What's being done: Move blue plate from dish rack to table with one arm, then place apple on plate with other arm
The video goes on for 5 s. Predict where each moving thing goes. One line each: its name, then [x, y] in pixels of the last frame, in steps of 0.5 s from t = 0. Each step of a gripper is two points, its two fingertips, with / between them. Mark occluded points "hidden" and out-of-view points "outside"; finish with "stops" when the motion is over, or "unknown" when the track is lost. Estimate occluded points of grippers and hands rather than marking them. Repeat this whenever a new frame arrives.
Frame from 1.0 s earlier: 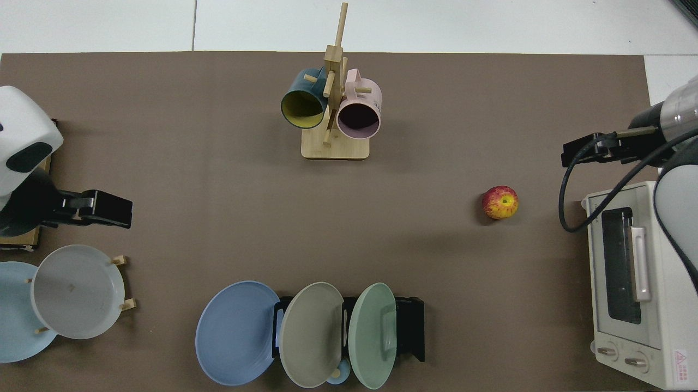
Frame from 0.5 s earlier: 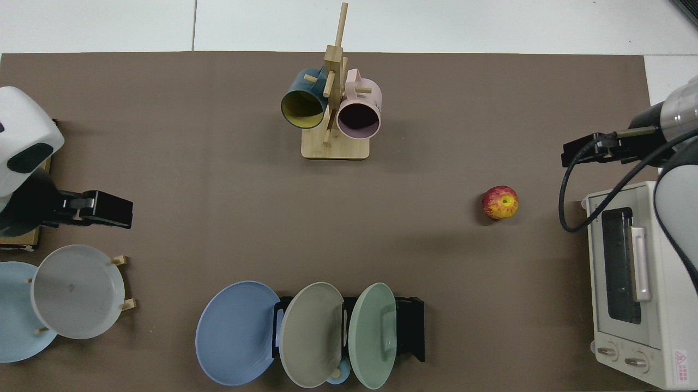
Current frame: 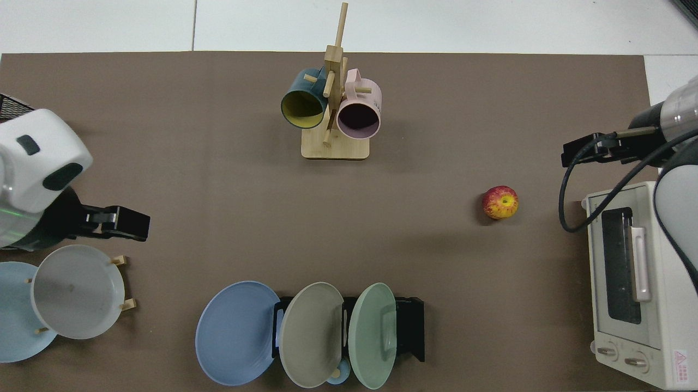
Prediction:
blue plate: [238, 333] [238, 333] [238, 333] [238, 333] [237, 327] [224, 299] [237, 242] [286, 216] [336, 212] [347, 216] [347, 216]
red-yellow apple: [501, 203] [501, 203] [501, 203] [501, 203] [501, 203] [501, 203] [501, 203] [501, 203] [504, 200] [515, 189] [497, 187]
robot's left gripper: [134, 230]/[67, 229] [189, 273]/[135, 271] [224, 306]/[179, 302] [235, 322]/[200, 317] [221, 320]/[214, 319] [191, 284]/[184, 284] [220, 221]/[215, 222] [286, 202]/[282, 203] [311, 208]/[305, 208] [318, 208]/[301, 210] [278, 208]/[259, 208]
robot's right gripper: [622, 158]/[567, 161] [622, 158]/[567, 161] [622, 158]/[567, 161] [622, 158]/[567, 161] [588, 160]/[535, 166] [535, 172]/[492, 178] [519, 188]/[480, 193] [508, 199]/[479, 203] [516, 192]/[487, 195] [528, 172]/[496, 177] [489, 180]/[456, 185]

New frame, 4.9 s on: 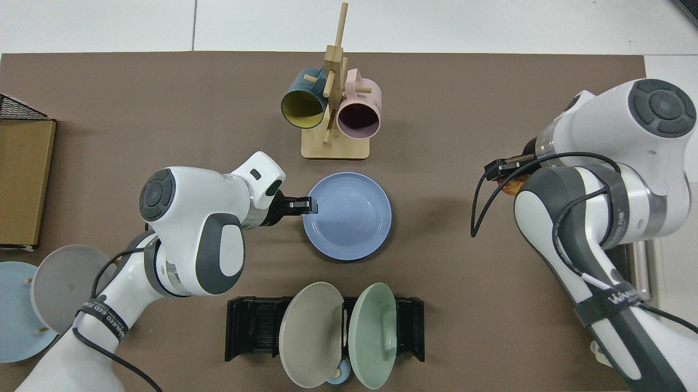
red-yellow apple: [518, 183] [433, 199] [361, 214] [352, 221] [349, 227] stops
robot's left gripper: [300, 209]/[282, 210] [203, 214]/[163, 209] [160, 225]/[102, 217] [143, 226]/[81, 218] [137, 224]/[75, 217] [131, 223]/[68, 217] stops
robot's right gripper: [502, 176]/[470, 182] [434, 194]/[400, 196] [374, 209]/[343, 208] [366, 219]/[337, 217] [367, 227]/[329, 223] [404, 191]/[361, 187] [500, 142]/[457, 149] [566, 139]/[520, 151] [614, 145]/[562, 157] [608, 152]/[556, 161] [606, 152]/[554, 162]

